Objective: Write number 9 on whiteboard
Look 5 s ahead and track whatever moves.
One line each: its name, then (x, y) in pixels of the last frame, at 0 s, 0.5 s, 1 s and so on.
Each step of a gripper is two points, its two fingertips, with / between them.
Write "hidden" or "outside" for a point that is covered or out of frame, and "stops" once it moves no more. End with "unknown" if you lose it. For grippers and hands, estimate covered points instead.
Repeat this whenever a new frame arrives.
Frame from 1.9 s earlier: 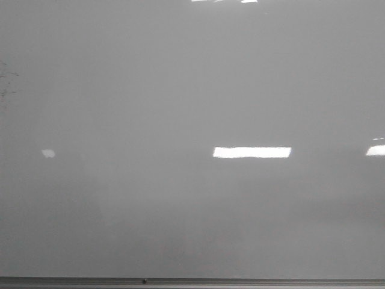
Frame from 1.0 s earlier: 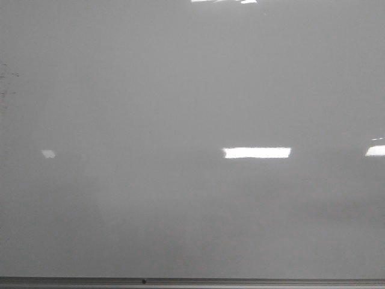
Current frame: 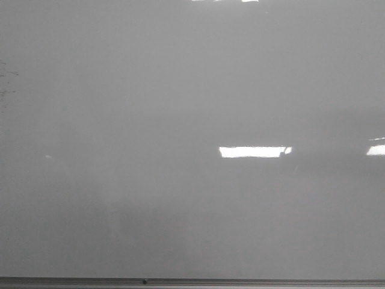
whiteboard marker with taped red magnet: hidden hidden hidden hidden hidden hidden hidden (53, 61) (105, 46) (102, 47) (106, 46)
left gripper: outside outside outside outside outside (12, 111)/(0, 138) (6, 92)/(1, 107) (30, 114)/(21, 87) (67, 136)/(60, 84) (66, 136)/(59, 84) (71, 134)/(64, 81)
right gripper: outside outside outside outside outside outside outside outside outside (159, 1)/(191, 21) (153, 12)/(183, 29)

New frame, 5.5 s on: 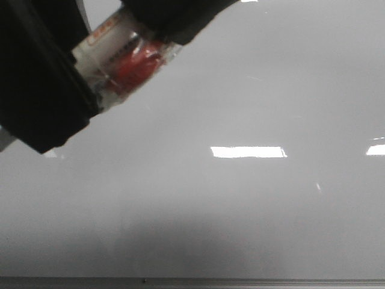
whiteboard marker with taped red magnet: (109, 46) (262, 32) (269, 23) (250, 43) (217, 86) (242, 70) (252, 53) (260, 124) (228, 86) (201, 53) (147, 36)
left gripper: (75, 132)/(69, 78) (49, 115)/(77, 83) (39, 114)/(69, 83) (37, 114)/(69, 83) (37, 114)/(69, 83) (37, 114)/(69, 83) (37, 114)/(69, 83) (37, 114)/(69, 83) (63, 97)/(95, 63) (101, 68)/(129, 31) (117, 51)/(137, 22)
right gripper: (147, 23)/(176, 36) (299, 16)/(313, 26) (291, 12)/(299, 19) (261, 33)/(268, 40) (225, 74)/(232, 80) (250, 56)/(256, 62) (258, 37)/(265, 42) (266, 107)/(273, 112) (241, 65)/(252, 74) (223, 25)/(239, 38) (187, 7)/(205, 14)

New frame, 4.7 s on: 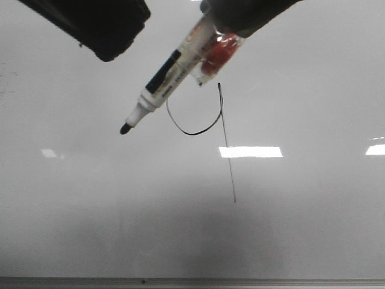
whiteboard marker with taped red magnet: (195, 48) (119, 28) (117, 24) (118, 24) (119, 24) (119, 24) (119, 24) (119, 23) (119, 23) (119, 23) (119, 12)
left gripper: (117, 54)/(143, 18) (118, 49)/(134, 25) (118, 51)/(116, 53) (119, 51)/(116, 54) (119, 51)/(116, 54) (119, 51)/(116, 54) (119, 51)/(116, 54) (119, 51)/(116, 54) (119, 51)/(116, 54) (119, 51)/(116, 54) (121, 27)/(118, 29)
right gripper: (220, 18)/(238, 31) (167, 0)/(185, 4) (159, 0)/(185, 1) outside outside outside outside outside outside outside outside

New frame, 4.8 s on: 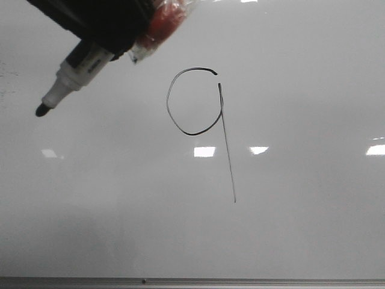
whiteboard marker with taped red magnet: (123, 20) (113, 2) (3, 5) (1, 59) (1, 92) (1, 92) (1, 93) stops
left gripper: (125, 47)/(121, 51) (116, 1)/(113, 1) outside outside (11, 61)/(0, 90) (12, 60)/(2, 93) (0, 38)/(0, 75) outside outside outside outside

